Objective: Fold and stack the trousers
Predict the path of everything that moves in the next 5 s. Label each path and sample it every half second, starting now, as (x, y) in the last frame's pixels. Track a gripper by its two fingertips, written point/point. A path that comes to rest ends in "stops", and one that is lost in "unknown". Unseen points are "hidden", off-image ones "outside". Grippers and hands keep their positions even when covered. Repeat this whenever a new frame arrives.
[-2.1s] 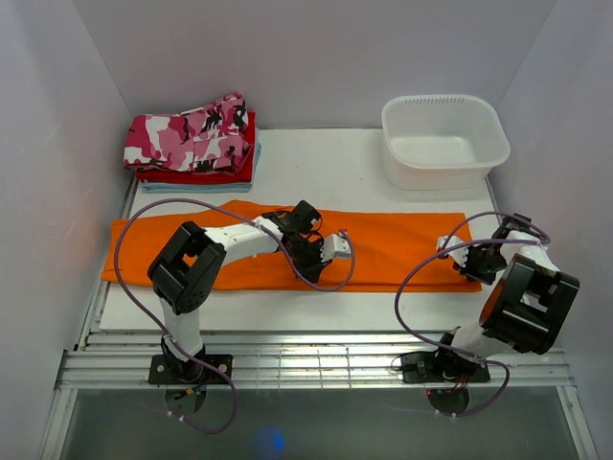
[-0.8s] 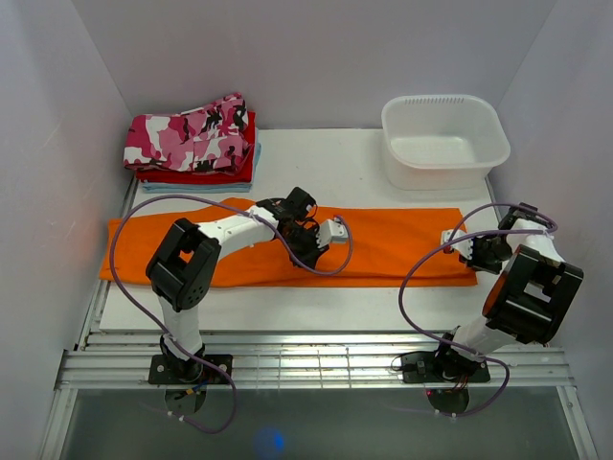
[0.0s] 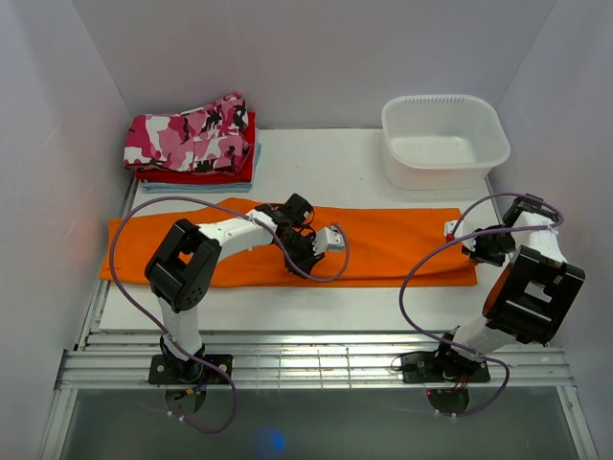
orange trousers: (286, 245) (286, 245) (285, 246) (284, 246) (284, 246) (285, 245) (295, 249) (308, 252) (280, 250) (266, 250) (252, 251)
robot's left gripper: (308, 276)/(308, 278) (307, 270)/(307, 270) (302, 278)/(304, 288) (293, 235)/(302, 254) (258, 212)/(279, 229) (251, 212)/(273, 228) (237, 209)/(261, 221) (225, 212)/(249, 218) (195, 226)/(217, 220) (197, 245)/(219, 238) (197, 257)/(216, 251)
robot's right gripper: (476, 261)/(476, 261) (480, 254)/(480, 254) (473, 277)/(474, 270) (485, 242)/(498, 234) (455, 269)/(472, 274) (459, 262)/(470, 264) (485, 268)/(486, 268) (471, 238)/(472, 238) (362, 241)/(362, 241) (311, 243)/(312, 243) (287, 237)/(287, 237)

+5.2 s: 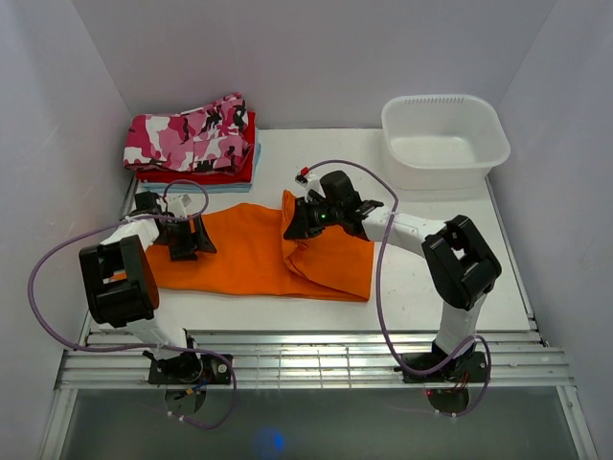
orange trousers: (247, 251) (242, 251) (239, 252) (238, 252) (238, 252) (246, 255) (260, 253) (270, 250) (270, 248) (289, 238) (295, 238)
robot's left gripper: (197, 257)/(216, 251) (198, 256)/(216, 249) (198, 256)/(216, 249) (199, 256)/(219, 247) (199, 218)/(219, 215) (267, 255)/(273, 251) (282, 259)/(286, 253) (295, 255)/(300, 250) (297, 251)/(302, 245) (307, 239)/(313, 233) (263, 189)/(277, 190)
robot's right gripper: (284, 236)/(285, 236) (266, 248)/(267, 248) (253, 249)/(253, 249) (247, 261)/(250, 261) (267, 238)/(279, 232) (319, 286)/(323, 290) (359, 271)/(363, 277) (374, 273)/(376, 274) (379, 286)/(379, 286) (421, 254)/(421, 254) (438, 215)/(461, 211)

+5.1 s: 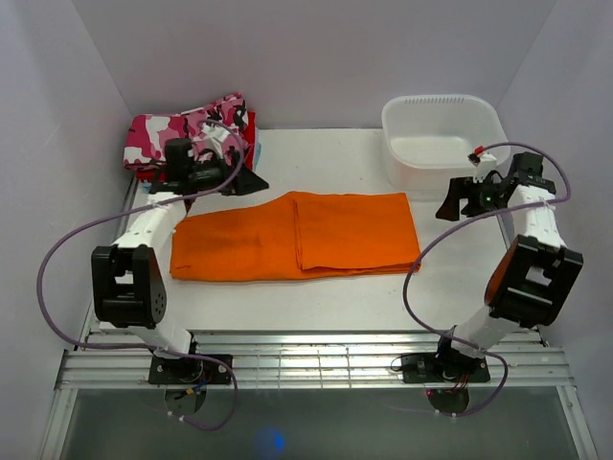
orange trousers: (296, 238) (296, 238) (317, 238) (359, 236) (356, 235) (344, 236) (335, 238) (330, 236) (326, 235) stops
robot's left gripper: (254, 185)/(268, 186) (183, 202)/(197, 192) (174, 206)/(190, 195) (186, 234)/(197, 225) (241, 249)/(251, 243) (267, 248)/(267, 247) (270, 247)/(270, 247) (270, 247)/(270, 247) (271, 248)/(271, 248) (271, 248)/(271, 248) (266, 250)/(271, 245)
robot's right gripper: (436, 215)/(459, 213) (411, 231)/(425, 235) (415, 239)/(416, 239) (465, 209)/(466, 209) (402, 202)/(402, 202) (357, 198)/(357, 198) (311, 218)/(311, 218) (291, 230)/(291, 230) (276, 230)/(276, 230) (267, 233)/(267, 233) (266, 236)/(267, 237)

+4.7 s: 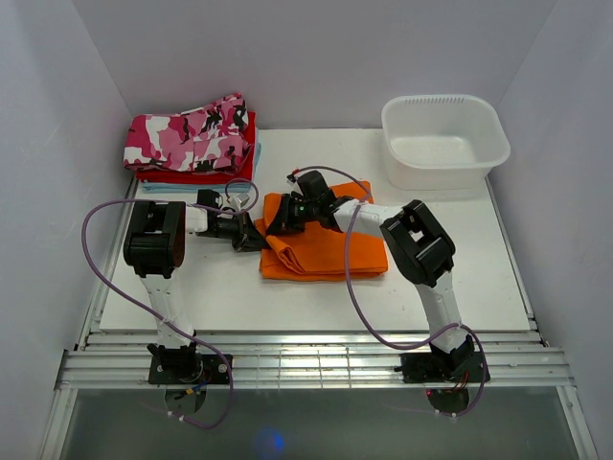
orange trousers: (322, 234) (322, 234) (322, 234) (322, 234) (322, 234) (320, 235) (318, 237) (317, 237) (316, 244) (315, 257) (314, 253)
robot's left gripper: (271, 248)/(271, 248) (258, 250)/(265, 242) (229, 239)/(238, 233) (265, 238)/(274, 235) (263, 245)/(272, 242) (268, 240)/(268, 240) (262, 245)/(263, 245) (258, 218)/(266, 219) (273, 271)/(275, 269) (271, 236)/(275, 235) (277, 225)/(283, 219)
robot's right gripper: (266, 234)/(266, 234) (263, 235)/(269, 237) (266, 220)/(274, 220) (374, 219)/(385, 220) (376, 242)/(387, 244) (375, 243)/(387, 247) (372, 230)/(379, 230) (351, 239)/(355, 238) (348, 272)/(351, 273) (351, 226)/(355, 225) (350, 227)/(354, 227)

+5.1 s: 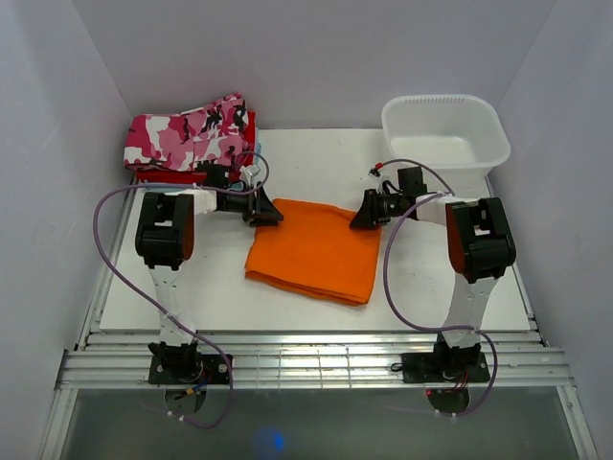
orange trousers: (314, 251) (312, 248) (314, 248) (320, 245) (331, 241) (331, 241) (331, 241) (328, 241) (323, 246) stops
robot's left gripper: (277, 223)/(283, 218) (203, 183)/(221, 177) (179, 205)/(199, 194) (189, 232)/(207, 217) (217, 253)/(231, 235) (227, 248)/(241, 231) (225, 248)/(240, 231) (222, 248)/(237, 231) (238, 256)/(253, 239) (259, 262)/(271, 242) (263, 259)/(269, 244)
robot's right gripper: (350, 225)/(354, 225) (293, 232)/(306, 208) (260, 286)/(267, 259) (266, 264)/(266, 262) (280, 253)/(281, 251) (273, 267)/(283, 250) (272, 263)/(285, 241) (273, 252)/(273, 251) (272, 267)/(272, 264) (269, 266)/(270, 262) (263, 266)/(271, 254)

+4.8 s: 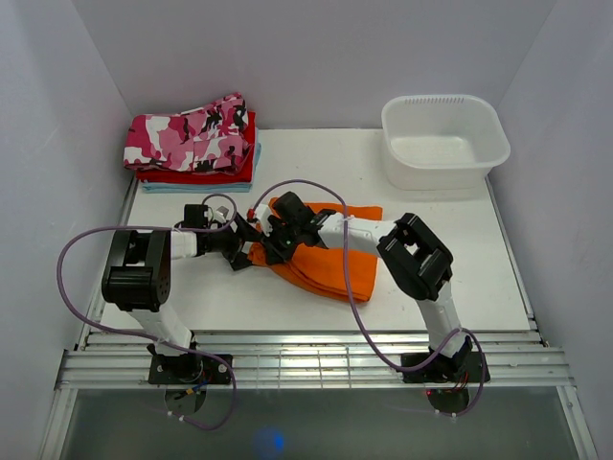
orange trousers: (321, 248) (318, 248) (317, 248) (314, 240) (304, 212) (274, 147) (226, 111) (197, 122) (191, 130) (189, 139) (188, 139)
robot's left gripper: (261, 261)/(271, 241) (264, 259)/(270, 245) (264, 257)/(269, 247) (264, 249)/(264, 249) (251, 224)/(252, 223) (227, 145)/(229, 145) (157, 119)/(158, 119) (141, 133)/(142, 132) (145, 148)/(146, 148) (109, 152)/(134, 141) (111, 167)/(139, 160)
robot's right gripper: (267, 263)/(269, 259) (286, 258)/(297, 243) (361, 275)/(381, 280) (358, 277)/(360, 279) (342, 235)/(343, 235) (319, 158)/(320, 158) (251, 137)/(252, 137) (237, 153)/(238, 152) (234, 155)/(239, 151) (259, 134)/(282, 119) (324, 132)/(347, 116)

